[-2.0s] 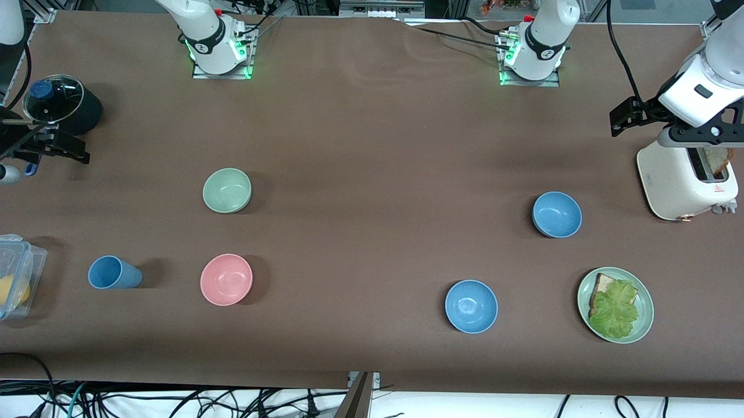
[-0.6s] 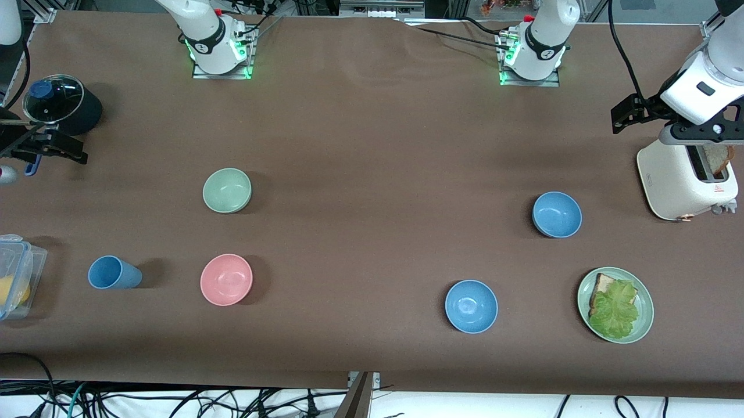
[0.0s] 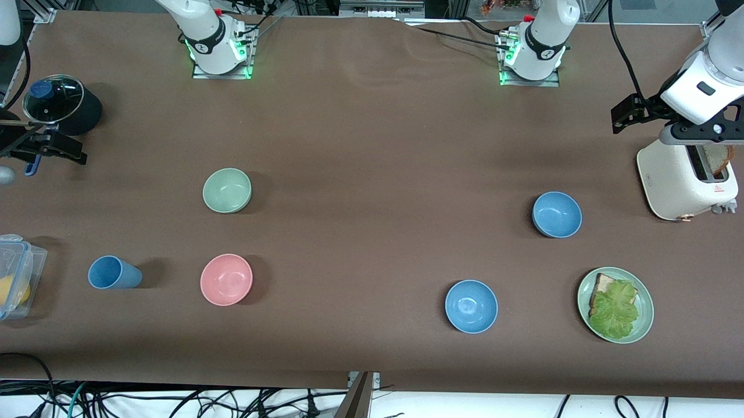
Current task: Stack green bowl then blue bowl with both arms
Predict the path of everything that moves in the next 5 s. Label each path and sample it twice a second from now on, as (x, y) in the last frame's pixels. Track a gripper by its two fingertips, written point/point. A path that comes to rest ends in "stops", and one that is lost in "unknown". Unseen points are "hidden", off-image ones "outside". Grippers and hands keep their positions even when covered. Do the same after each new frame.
green bowl: (227, 190) (227, 190) (227, 190) (227, 190) (227, 190) (227, 190) (227, 190) (227, 190) (227, 191) (229, 191) (246, 194)
robot's right gripper: (37, 159)/(83, 160) (37, 159)/(84, 160) (37, 159)/(84, 160) (44, 163)/(89, 164) (77, 176)/(117, 176) (123, 195)/(156, 195) (156, 194)/(186, 195) (185, 192)/(212, 193) (193, 190)/(219, 192) (205, 190)/(216, 190) (215, 195)/(217, 195)

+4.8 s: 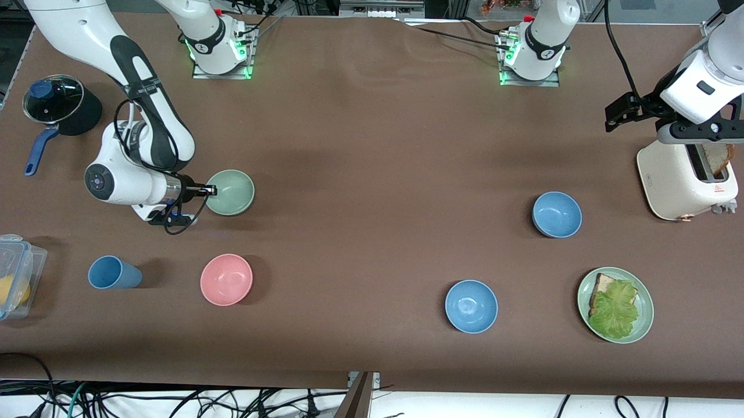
green bowl: (230, 192) (275, 198) (333, 201) (376, 198) (394, 194) (401, 191) stops
robot's left gripper: (608, 127)/(655, 127) (608, 127)/(655, 127) (609, 126)/(655, 126) (608, 126)/(654, 126) (609, 127)/(655, 126) (614, 148)/(658, 146) (614, 154)/(658, 151) (613, 156)/(657, 154) (608, 166)/(650, 163) (592, 185)/(630, 182) (570, 199)/(602, 196)
robot's right gripper: (213, 192)/(215, 192) (244, 198)/(246, 198) (320, 193)/(322, 194) (360, 192)/(362, 193) (378, 185)/(380, 185) (379, 187)/(390, 190) (319, 200)/(352, 203) (211, 226)/(248, 226) (148, 224)/(188, 225) (51, 208)/(94, 209) (6, 183)/(52, 186)

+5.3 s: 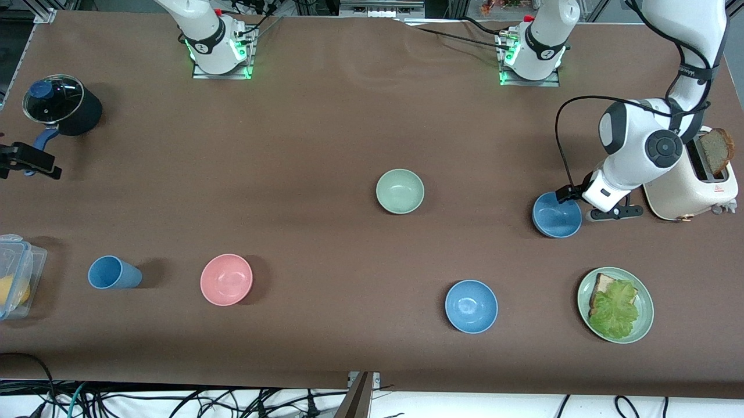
blue bowl: (557, 215) (557, 215) (555, 214) (545, 208) (492, 193) (429, 182) (404, 182) (402, 182) (402, 184) stops
robot's left gripper: (561, 200)/(591, 197) (559, 206)/(585, 204) (568, 209)/(573, 208) (573, 209)/(575, 209) (508, 194)/(510, 194) (443, 186)/(444, 186) (420, 185)/(422, 185) (419, 184)/(421, 184) (421, 185)/(423, 186) (418, 187)/(429, 189) (439, 200)/(468, 201)
robot's right gripper: (9, 174)/(57, 175) (31, 174)/(80, 174) (36, 173)/(85, 172) stops

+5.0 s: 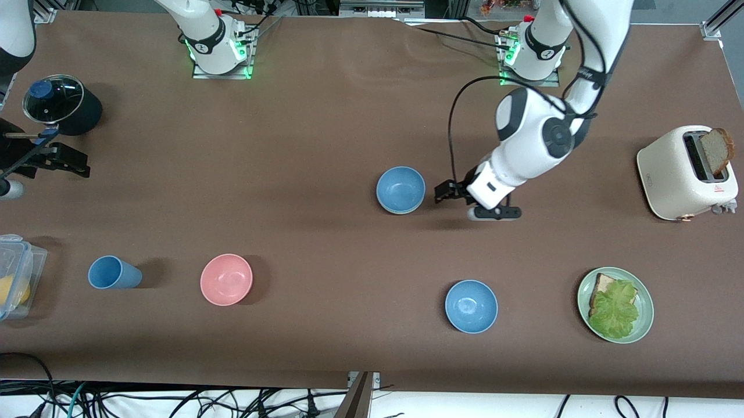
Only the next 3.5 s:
robot's left gripper: (438, 200)/(466, 201) (510, 178)/(543, 178) (602, 138)/(648, 133) (604, 153)/(648, 147) (601, 153)/(645, 147) (607, 155)/(652, 149) stops

